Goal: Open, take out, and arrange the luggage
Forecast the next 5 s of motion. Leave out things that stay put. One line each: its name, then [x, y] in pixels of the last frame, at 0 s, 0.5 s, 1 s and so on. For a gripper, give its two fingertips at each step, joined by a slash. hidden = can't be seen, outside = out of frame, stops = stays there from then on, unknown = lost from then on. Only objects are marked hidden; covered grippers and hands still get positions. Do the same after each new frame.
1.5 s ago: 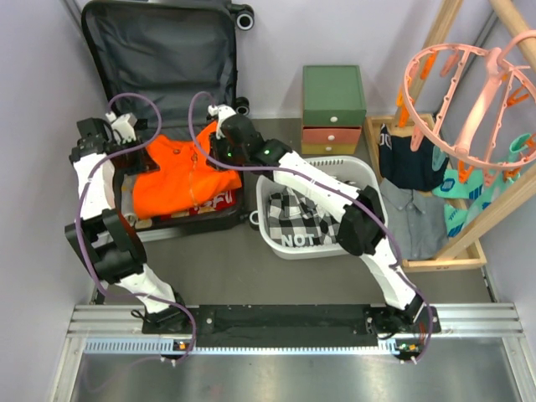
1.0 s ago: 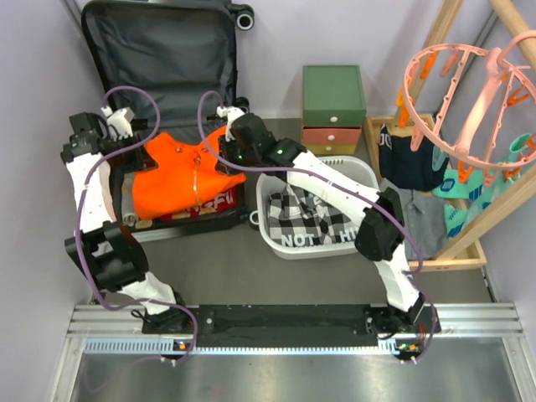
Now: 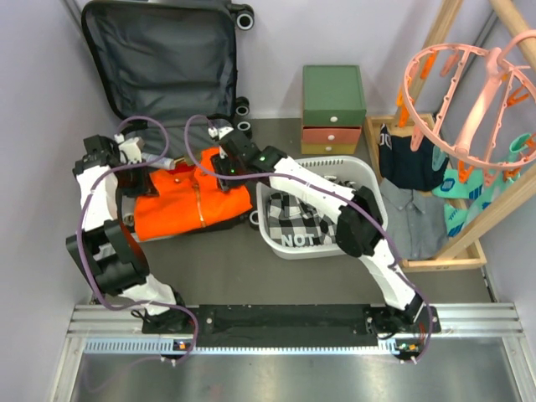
orange zip jacket: [192, 199] [191, 199] [191, 199] [190, 199] [189, 200] [188, 200] [188, 201] [187, 201] [186, 199] [183, 194] [182, 191]
robot's left gripper: [154, 194]/[157, 194] [156, 193]/[159, 192] [157, 193]/[160, 192] [155, 197]/[161, 196] [130, 212]/[149, 205] [130, 217]/[150, 210] [134, 220]/[153, 213] [139, 222]/[158, 215] [140, 221]/[158, 214] [131, 213]/[153, 202] [136, 218]/[151, 201]
robot's right gripper: [219, 186]/[228, 181] [222, 190]/[246, 179] [228, 195]/[233, 192] [229, 197]/[230, 196] [219, 205]/[236, 196] [227, 219]/[232, 189] [218, 230]/[210, 204] [216, 217]/[211, 203] [207, 197]/[207, 195] [208, 184]/[208, 182] [204, 176]/[205, 174]

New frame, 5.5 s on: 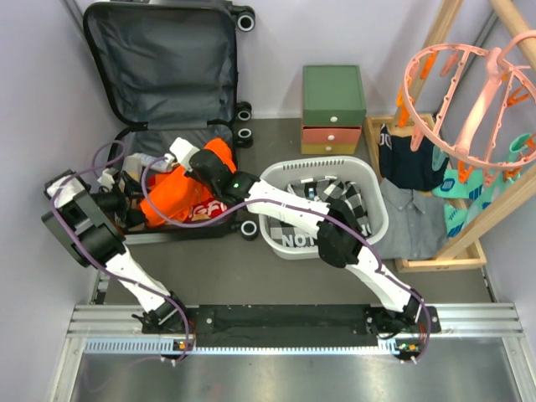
orange zip jacket: [186, 186] [188, 184] [189, 183] [188, 183] [187, 184] [185, 188] [187, 191] [190, 190] [193, 189] [197, 188] [190, 193]
robot's left gripper: [155, 215]/[159, 194] [161, 214]/[163, 189] [164, 209]/[165, 185] [141, 196]/[144, 174] [164, 179]/[176, 169] [162, 168]/[178, 187] [172, 188]/[185, 211] [169, 187]/[181, 210] [160, 202]/[170, 224] [171, 218]/[174, 226] [159, 209]/[161, 212]
robot's right gripper: [205, 164]/[206, 162] [208, 158]/[209, 157] [210, 157]/[211, 156] [210, 157]/[211, 156] [211, 160]/[212, 159] [207, 171]/[208, 169] [210, 182]/[211, 181] [215, 187]/[216, 186] [213, 184]/[214, 183] [214, 187]/[215, 185] [210, 197]/[217, 171]

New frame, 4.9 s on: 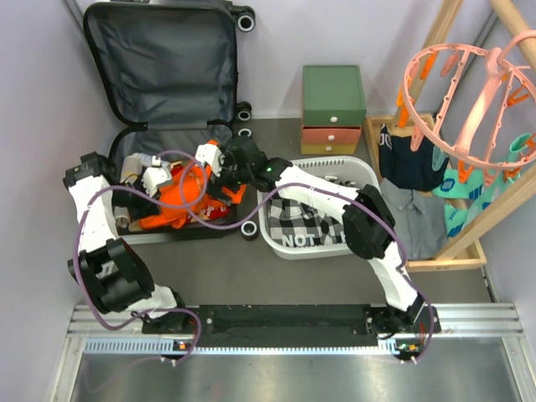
orange zip jacket: [190, 193] [189, 193] [184, 184] [192, 199] [194, 202] stops
robot's left gripper: [159, 209]/[161, 212] [156, 206]/[158, 209] [154, 184]/[156, 187] [157, 206]/[159, 210] [147, 208]/[165, 219] [120, 204]/[143, 192] [121, 233]/[137, 208] [140, 239]/[150, 216] [148, 229]/[149, 228] stops
robot's right gripper: [211, 198]/[218, 172] [215, 190]/[215, 189] [221, 173]/[221, 171] [226, 207]/[225, 205] [229, 220]/[229, 218] [228, 218]/[228, 216] [223, 215]/[223, 213] [227, 217]/[227, 215] [227, 217]/[227, 215] [224, 226]/[224, 200] [225, 246]/[222, 214]

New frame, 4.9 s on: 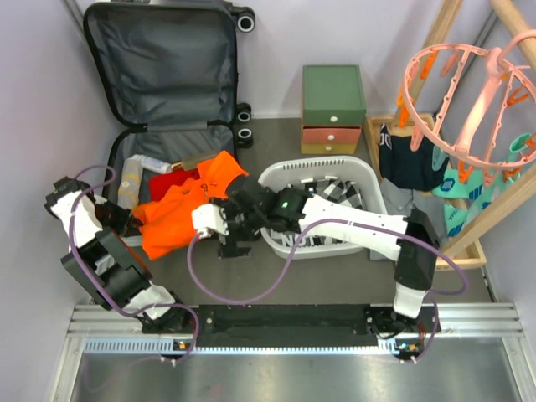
orange zip jacket: [194, 206] [196, 207] [197, 208] [196, 205] [193, 198] [194, 188] [235, 163] [316, 185] [324, 191] [319, 195] [318, 200]
robot's left gripper: [146, 229]/[148, 227] [146, 230]/[148, 228] [145, 232]/[148, 226] [148, 230]/[150, 226] [145, 209]/[147, 205] [140, 186]/[143, 182] [188, 153]/[191, 151] [280, 174]/[283, 174] [274, 201]/[278, 201] [268, 206]/[272, 207] [266, 183]/[277, 189]
robot's right gripper: [227, 252]/[222, 220] [227, 173]/[246, 166] [226, 196]/[246, 188] [232, 202]/[237, 200] [228, 198]/[229, 197] [224, 176]/[226, 175] [266, 156]/[267, 156] [357, 178]/[359, 178] [360, 195]/[362, 195] [360, 207]/[362, 207] [338, 200]/[359, 193]

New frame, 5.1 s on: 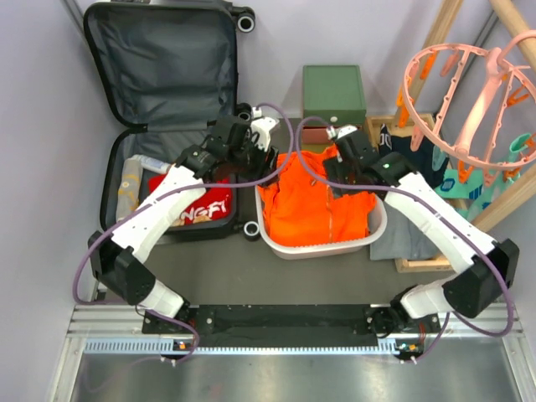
robot's left gripper: [267, 172]/[279, 179] [269, 165]/[279, 170] [279, 181]/[279, 181] [277, 183]/[277, 183] [273, 174]/[278, 179] [296, 188]/[300, 192] [282, 189]/[284, 191] [252, 155]/[268, 164] [148, 184]/[173, 176] [149, 205]/[167, 195] [164, 202]/[169, 200]
robot's right gripper: [337, 189]/[359, 182] [338, 153]/[357, 148] [342, 169]/[342, 168] [338, 178]/[339, 178] [333, 172]/[346, 168] [350, 186]/[351, 186] [352, 190]/[352, 190] [317, 169]/[333, 164] [243, 170]/[262, 162] [221, 182]/[238, 173] [207, 180]/[223, 173]

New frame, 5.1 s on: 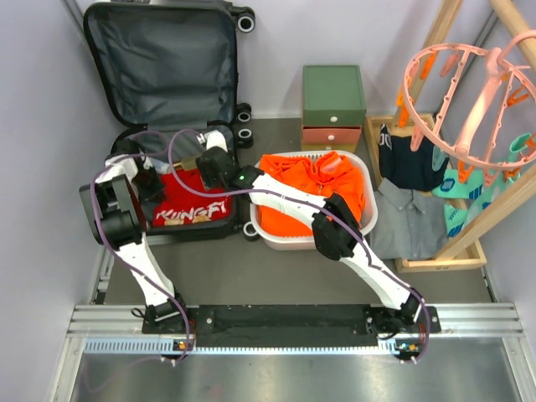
red Kungfu shirt: [191, 197] [187, 201] [183, 202] [183, 203] [206, 190] [239, 174] [278, 176] [306, 194] [310, 198] stops
robot's left gripper: [167, 201]/[168, 200] [160, 206]/[160, 206] [159, 212]/[159, 212] [157, 207]/[157, 207] [158, 191]/[158, 191] [193, 170]/[193, 170] [268, 178]/[268, 178] [277, 195]/[277, 195] [268, 190]/[276, 194] [269, 176]/[269, 176] [272, 175]/[272, 175]
robot's right gripper: [206, 179]/[223, 172] [206, 189]/[222, 182] [211, 205]/[217, 202] [211, 203]/[212, 203] [203, 174]/[204, 173] [245, 162]/[246, 162] [333, 179]/[334, 179] [345, 202]/[346, 202] [344, 200]/[359, 198] [340, 185]/[340, 185] [334, 179]/[334, 179]

